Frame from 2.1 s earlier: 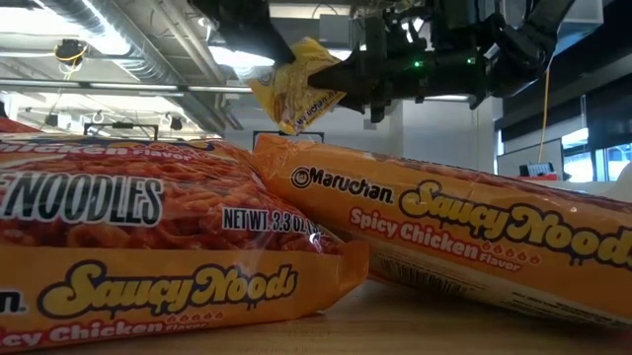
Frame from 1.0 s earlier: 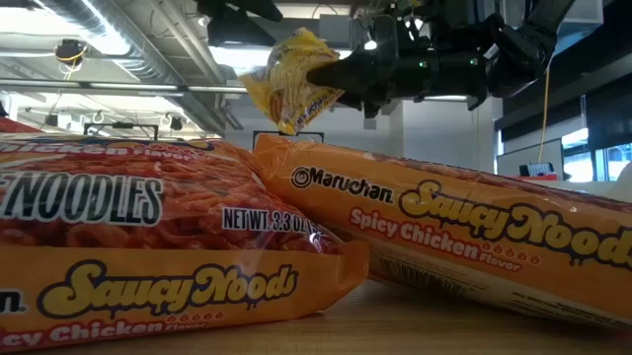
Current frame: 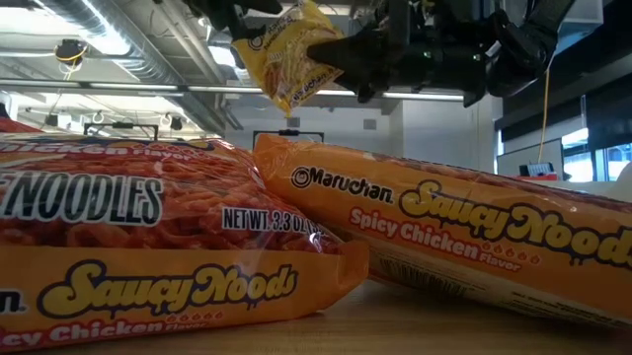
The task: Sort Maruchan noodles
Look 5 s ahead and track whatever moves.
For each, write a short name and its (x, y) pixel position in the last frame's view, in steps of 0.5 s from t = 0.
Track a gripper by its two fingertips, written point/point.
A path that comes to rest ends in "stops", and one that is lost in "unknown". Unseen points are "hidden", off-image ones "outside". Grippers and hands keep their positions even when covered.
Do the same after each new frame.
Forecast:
yellow Maruchan ramen packet: (289, 57) (287, 59) (287, 59) (283, 70) (286, 82) (290, 109) (295, 140) hidden hidden hidden hidden
robot's left gripper: (290, 54)/(282, 10) (295, 80)/(295, 47) (295, 77)/(295, 62) (286, 88)/(286, 77) (284, 93)/(284, 83) (287, 138)/(288, 134) (292, 158)/(294, 156) (290, 176)/(292, 175) (285, 206)/(286, 208) (284, 189)/(282, 193) (289, 178)/(287, 184)
robot's right gripper: (307, 57)/(307, 66) (300, 53)/(301, 62) (300, 51)/(301, 61) (321, 60)/(320, 79) (389, 127)/(384, 138) (408, 183)/(407, 181) stops

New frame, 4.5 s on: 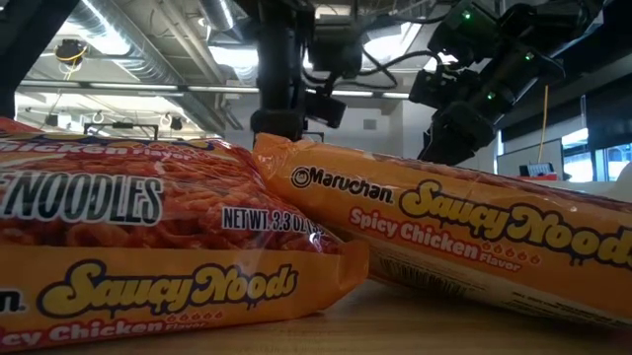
robot's left gripper: (284, 189)/(282, 193) (289, 178)/(287, 184) (286, 143)/(285, 144) (237, 97)/(237, 93) (206, 85)/(203, 70) (159, 77)/(144, 26) outside outside outside outside outside
robot's right gripper: (407, 182)/(406, 182) (408, 182)/(407, 182) (407, 182)/(407, 182) (400, 175)/(400, 176) (379, 152)/(383, 157) (377, 145)/(378, 153) stops

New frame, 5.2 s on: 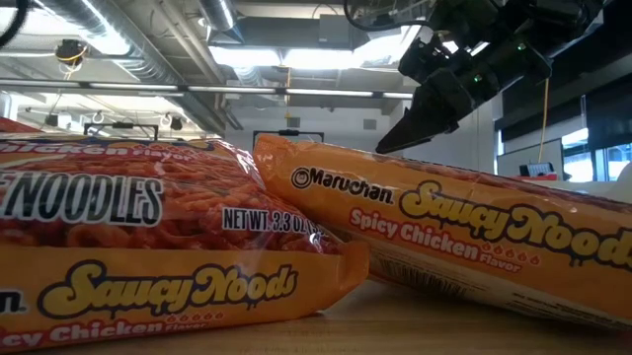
robot's left gripper: outside outside outside outside outside outside outside outside outside (44, 139)/(44, 139) (182, 120)/(182, 120)
robot's right gripper: (378, 147)/(378, 152) (378, 147)/(378, 152) (378, 147)/(378, 152) (378, 147)/(378, 152) (378, 148)/(378, 152) (378, 147)/(377, 152) (378, 152)/(377, 157) (375, 163)/(375, 166) (367, 150)/(368, 155) (353, 117)/(351, 129) (350, 110)/(349, 126)

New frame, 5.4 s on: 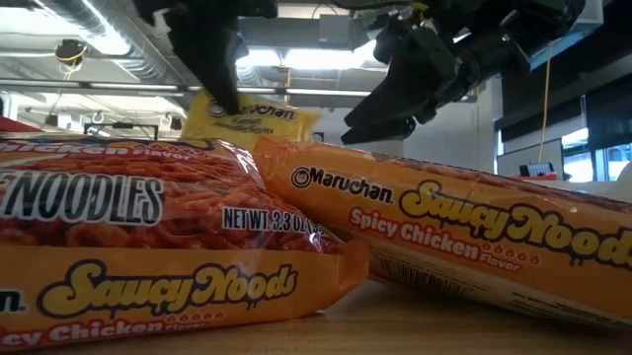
yellow Maruchan ramen packet: (244, 146) (275, 136) (290, 127) (301, 120) (308, 116) (306, 116) (302, 118) (302, 119) (301, 120) (287, 95) (282, 97)
robot's left gripper: (237, 114)/(237, 114) (267, 102)/(267, 102) (285, 94)/(285, 94) (302, 81)/(302, 81) (302, 77)/(303, 74) (320, 47)/(326, 24) (317, 100)/(320, 77) (312, 121)/(313, 101) (305, 128)/(306, 119) (299, 105)/(299, 98) (282, 93)/(281, 89)
robot's right gripper: (344, 123)/(343, 140) (341, 112)/(339, 136) (317, 116)/(316, 142) (306, 119)/(306, 135) (309, 126)/(308, 134) (312, 128)/(311, 135) (307, 137)/(307, 141) (303, 130)/(304, 135) (304, 130)/(304, 136) (326, 85)/(321, 102) (384, 35)/(374, 52)

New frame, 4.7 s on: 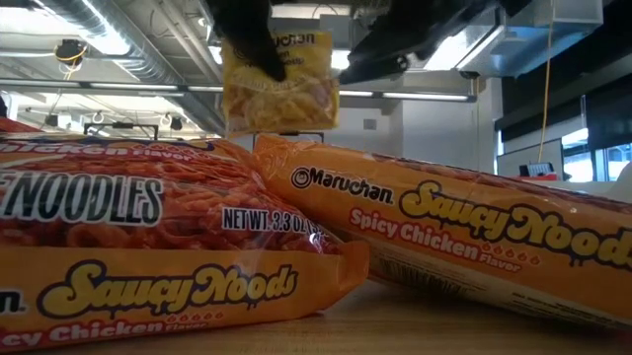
yellow Maruchan ramen packet: (280, 82) (282, 107) (284, 132) (287, 144) (289, 155) hidden hidden hidden hidden hidden hidden
robot's left gripper: (285, 87)/(283, 81) (288, 107)/(286, 104) (293, 136)/(292, 133) (293, 156)/(292, 154) (292, 160)/(291, 158) (290, 190)/(289, 190) (294, 189)/(293, 189) (293, 169)/(294, 171) (297, 156)/(297, 157) (291, 112)/(292, 108) (280, 98)/(280, 96)
robot's right gripper: (349, 61)/(343, 79) (399, 42)/(391, 55) (404, 86)/(397, 94) (403, 87)/(397, 95) (403, 87)/(397, 95) (403, 87)/(397, 95) (404, 87)/(397, 95) (404, 86)/(397, 95) (404, 85)/(397, 94) (391, 113)/(398, 117) (437, 138)/(451, 138)

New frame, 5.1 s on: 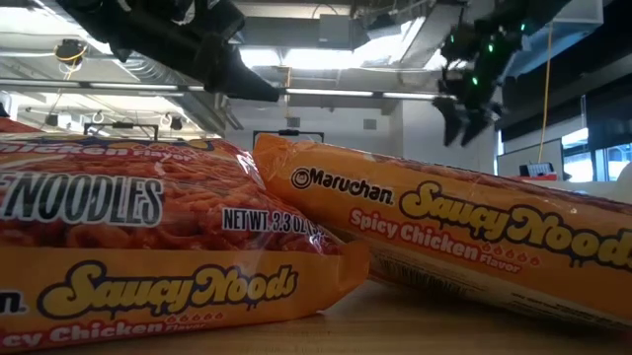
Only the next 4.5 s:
robot's left gripper: (280, 98)/(280, 96) (279, 99)/(278, 99) (279, 99)/(279, 99) (279, 99)/(279, 99) (279, 99)/(279, 99) (276, 106)/(275, 106) (276, 106)/(275, 105) (276, 106)/(275, 105) (276, 104)/(276, 97) (281, 95)/(280, 82)
robot's right gripper: (447, 149)/(462, 149) (493, 196)/(496, 196) (493, 214)/(493, 214) (461, 208)/(461, 209) (441, 212)/(441, 212) (481, 212)/(481, 212) (440, 219)/(440, 219) (414, 220)/(414, 220) (406, 222)/(406, 222) (421, 183)/(421, 183)

